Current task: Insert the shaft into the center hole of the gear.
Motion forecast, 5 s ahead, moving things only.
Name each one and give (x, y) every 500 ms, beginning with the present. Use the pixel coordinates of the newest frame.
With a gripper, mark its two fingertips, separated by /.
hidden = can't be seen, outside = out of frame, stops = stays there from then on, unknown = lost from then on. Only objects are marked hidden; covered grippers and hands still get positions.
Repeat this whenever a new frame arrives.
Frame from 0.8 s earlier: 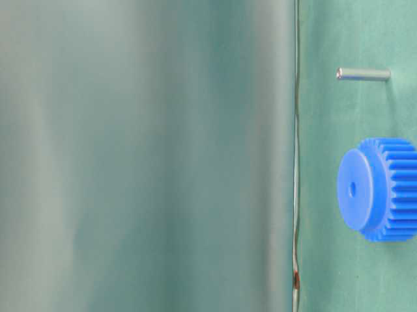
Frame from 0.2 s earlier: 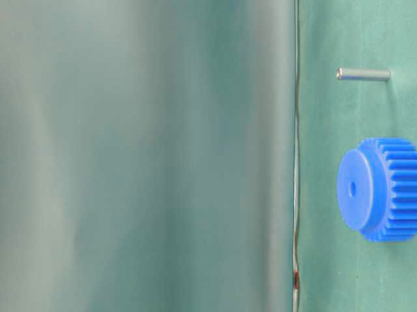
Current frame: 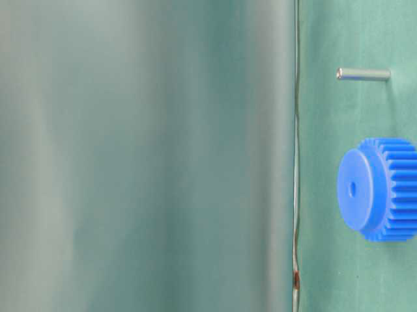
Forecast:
silver metal shaft: (364, 74) (364, 74) (364, 74) (364, 74) (364, 74) (364, 74) (364, 75) (346, 77) (306, 80) (299, 142) (297, 185)
black robot gripper: outside outside (160, 35)/(171, 25) (225, 51)/(223, 43) (289, 66)/(276, 61) (354, 82)/(328, 80) (355, 77)/(341, 76) (337, 77)/(327, 76) (296, 79)/(288, 77) (289, 142)/(282, 138) (286, 187)/(281, 182)

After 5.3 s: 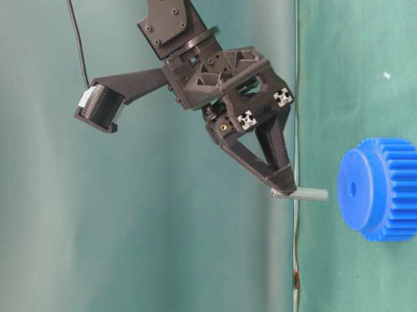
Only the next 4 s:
silver metal shaft: (300, 193) (327, 195) (312, 193) (341, 190) (348, 190) (359, 190) (361, 190) (369, 190) (369, 190)
black robot gripper: (289, 195)/(283, 190) (318, 200)/(311, 196) (302, 197)/(295, 192) (333, 194)/(325, 190) (340, 195)/(333, 190) (351, 194)/(342, 190) (347, 194)/(335, 188) (327, 195)/(304, 184) (199, 142)/(188, 135)

